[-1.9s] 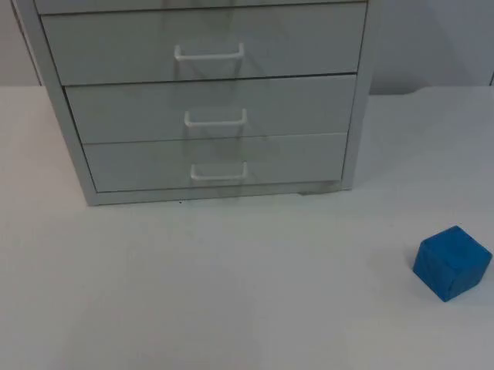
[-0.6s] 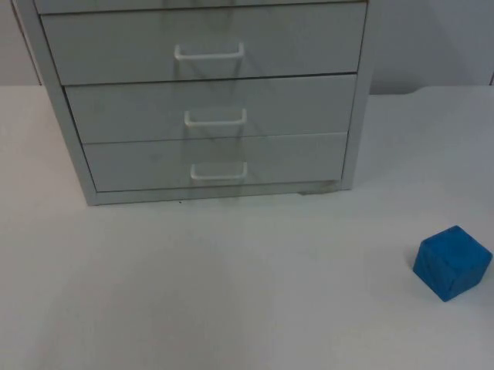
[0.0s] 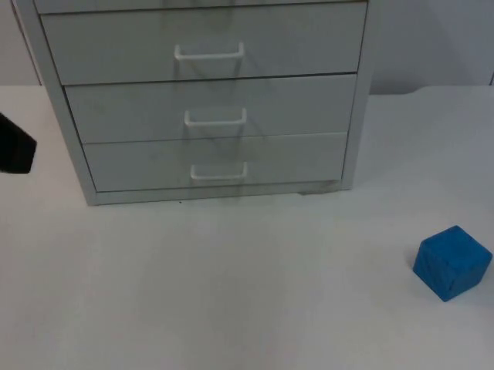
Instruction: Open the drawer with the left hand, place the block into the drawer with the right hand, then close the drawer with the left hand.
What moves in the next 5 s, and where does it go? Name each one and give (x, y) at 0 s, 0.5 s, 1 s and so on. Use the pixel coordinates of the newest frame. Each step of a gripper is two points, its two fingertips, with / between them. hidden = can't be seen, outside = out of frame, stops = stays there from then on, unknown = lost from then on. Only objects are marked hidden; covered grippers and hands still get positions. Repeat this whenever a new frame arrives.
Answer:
grey drawer with white handle: (216, 163) (216, 163) (216, 163) (216, 163) (216, 163) (216, 163) (216, 165) (217, 185) (219, 214) (219, 226) (219, 226)
robot's left gripper: outside/(15, 158) (141, 175)/(174, 193) (218, 194)/(231, 237) (240, 185)/(242, 227) (231, 180)/(235, 217) (217, 184)/(220, 219) (219, 191)/(219, 194) (223, 230)/(223, 234) (222, 312)/(222, 317) (223, 327)/(223, 333) (241, 290)/(244, 347)

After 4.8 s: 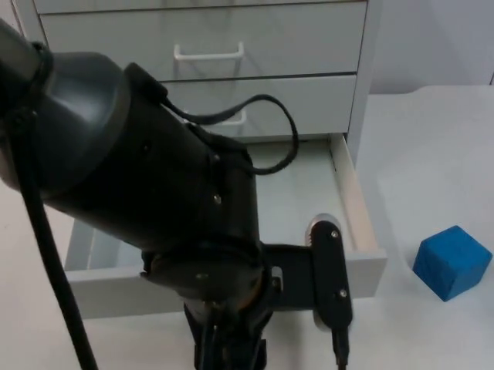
robot's left gripper: (234, 309)/(235, 359) (237, 263)/(245, 321) (234, 196)/(254, 257) (117, 137)/(157, 171) outside outside outside outside stops
robot's right gripper: outside outside outside outside outside outside outside outside outside (448, 270)/outside (442, 282)/(490, 256)

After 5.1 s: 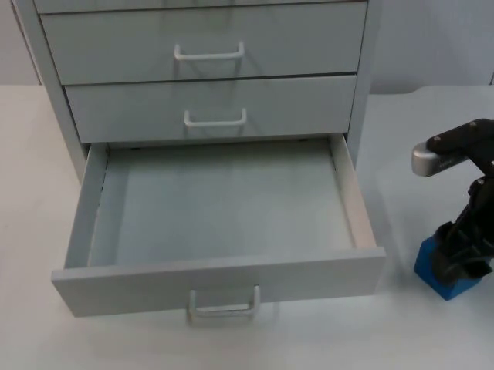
blue block: (453, 262) (477, 214) (475, 181) (411, 161) (313, 157) (257, 192) (244, 215) stops
robot's right gripper: (449, 279)/(484, 260) (472, 250)/outside outside (397, 178)/(439, 173) (297, 161)/(341, 153) (234, 198)/(273, 190) (223, 227)/(260, 219) (238, 182)/(299, 170) (262, 169)/(333, 151) (302, 177)/(373, 151) (440, 158)/outside

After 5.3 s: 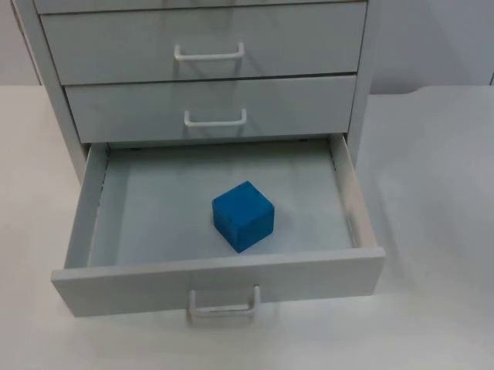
grey drawer with white handle: (219, 226) (219, 226) (219, 226) (219, 226) (219, 226) (219, 226) (219, 226) (219, 226) (219, 226) (219, 208) (217, 183)
blue block: (243, 217) (243, 217) (243, 217) (243, 217) (243, 217) (243, 217) (243, 217) (243, 217) (243, 217) (241, 187) (239, 166)
robot's left gripper: outside outside outside outside outside (101, 111)/(102, 111) (193, 215)/(193, 215) (230, 267)/(230, 267) (230, 280)/(230, 280) (221, 257)/(221, 257) (219, 202)/(219, 202)

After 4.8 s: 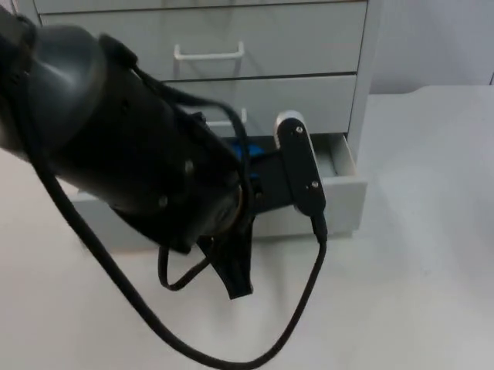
grey drawer with white handle: (218, 192) (216, 169) (216, 162) stops
robot's left gripper: (227, 213)/(227, 213) (204, 179)/(204, 179) (204, 161)/(204, 161) (246, 191)/(246, 191) (245, 137)/(245, 137) (124, 95)/(124, 95) outside outside outside outside outside

